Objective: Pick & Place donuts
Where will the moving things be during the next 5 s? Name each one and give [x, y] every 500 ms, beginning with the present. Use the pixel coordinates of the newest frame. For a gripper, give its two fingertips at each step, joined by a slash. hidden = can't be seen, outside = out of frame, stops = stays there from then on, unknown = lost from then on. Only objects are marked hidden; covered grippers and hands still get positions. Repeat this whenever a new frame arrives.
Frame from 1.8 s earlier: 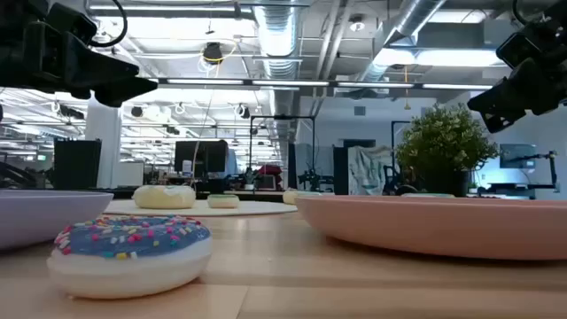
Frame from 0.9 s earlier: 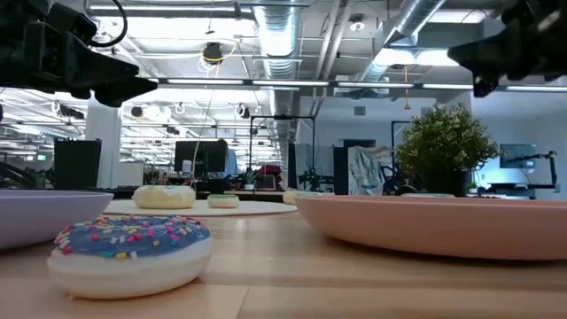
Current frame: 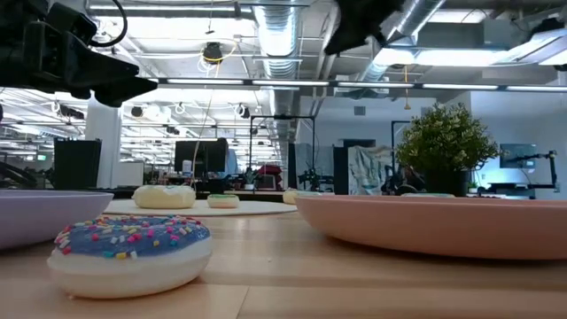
robot's right gripper: [321, 59]/[321, 59] [296, 149]/[304, 149] [291, 187]/[296, 185] [298, 188]/[304, 185] [306, 189]/[307, 186] [304, 188]/[303, 186] [314, 183]/[317, 183] [330, 167]/[339, 170] [311, 188]/[329, 191] [293, 197]/[319, 197] [294, 193]/[320, 194]

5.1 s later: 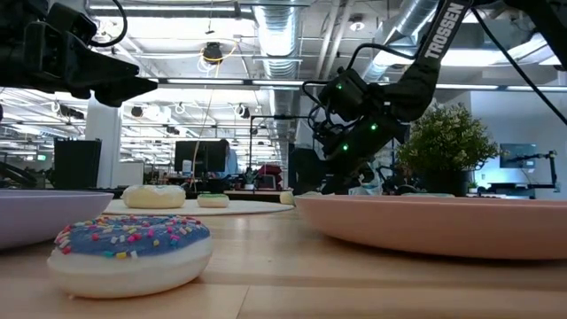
large donut with mint green icing: [299, 198] [298, 198] [295, 198] [291, 198] [289, 198] [288, 198] [288, 198] [290, 198] [291, 198] [291, 195] [317, 161]
robot's right gripper: [295, 193]/[320, 194] [295, 190]/[323, 195] [284, 204]/[313, 203] [285, 200]/[308, 200] [290, 201]/[302, 201] [287, 189]/[294, 190] [285, 185]/[302, 188] [286, 196]/[307, 200] [292, 196]/[299, 197] [291, 191]/[298, 192] [308, 161]/[315, 163]

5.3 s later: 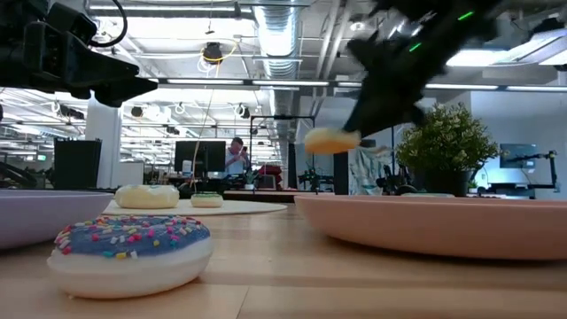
large donut with mint green icing: [332, 141] [405, 129] [456, 196] [452, 195] [451, 198] [450, 201] stops
robot's left gripper: [156, 87]/[137, 74] [156, 87]/[137, 74] [156, 87]/[137, 74] [156, 87]/[137, 74] [156, 87]/[137, 74] [156, 87]/[137, 74] [155, 91]/[138, 66] [156, 88]/[140, 61] [157, 94]/[151, 64] [173, 121]/[184, 104] [211, 149]/[219, 149]
robot's right gripper: [350, 129]/[356, 135] [439, 113]/[441, 124] [486, 193]/[488, 200] [483, 178]/[486, 192] [492, 133]/[495, 158] [469, 77]/[469, 95] [432, 116]/[439, 123] [413, 118]/[419, 125] [414, 120]/[419, 127] [413, 120]/[419, 126] [415, 128]/[421, 132]

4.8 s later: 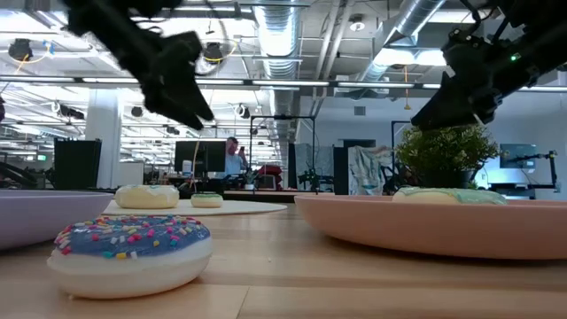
robot's left gripper: [205, 132]/[213, 125] [214, 178]/[220, 183] [204, 191]/[210, 197] [206, 191]/[213, 197] [199, 205]/[207, 212] [205, 206]/[212, 212] [211, 201]/[218, 206] [200, 202]/[206, 207] stops

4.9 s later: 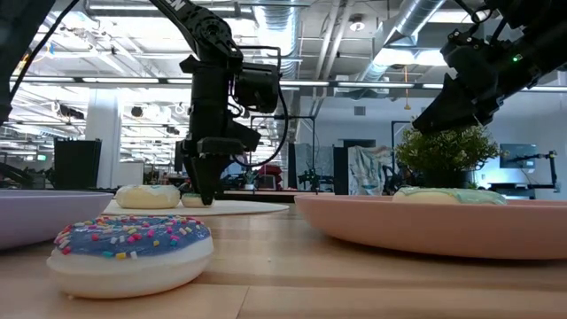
small donut with green icing: [198, 200] [197, 191] [121, 157] [53, 136] [16, 170] [4, 190] [0, 203] stops
robot's left gripper: [199, 202]/[204, 206] [198, 192]/[203, 195] [155, 127]/[158, 129] [59, 147]/[57, 147] [18, 185]/[13, 182] [2, 188]/outside [8, 184]/outside [130, 97]/[122, 86] [196, 136]/[195, 136] [180, 97]/[180, 97] [172, 99]/[172, 99]
robot's right gripper: [414, 127]/[420, 132] [414, 127]/[420, 132] [414, 127]/[419, 132] [413, 125]/[418, 131] [413, 125]/[418, 130] [413, 125]/[418, 130] [413, 125]/[418, 130] [409, 118]/[414, 125] [409, 118]/[414, 125] [394, 120]/[403, 128] [415, 165]/[435, 170]

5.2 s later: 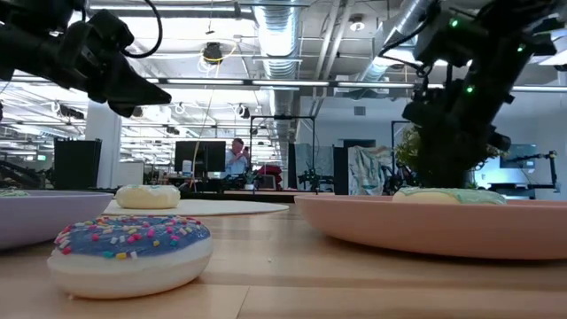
large donut with light blue icing: hidden hidden hidden hidden [402, 159] [365, 100] [351, 151] [362, 172] [374, 177] [369, 180] [359, 191]
robot's right gripper: [420, 181]/[441, 184] [432, 190]/[455, 189] [426, 212]/[447, 210] [423, 196]/[435, 197] [398, 161]/[408, 168] [363, 101]/[372, 115] [352, 158]/[365, 165] [370, 178]/[384, 182] [371, 179]/[385, 183] [371, 179]/[384, 183] [366, 184]/[385, 190]

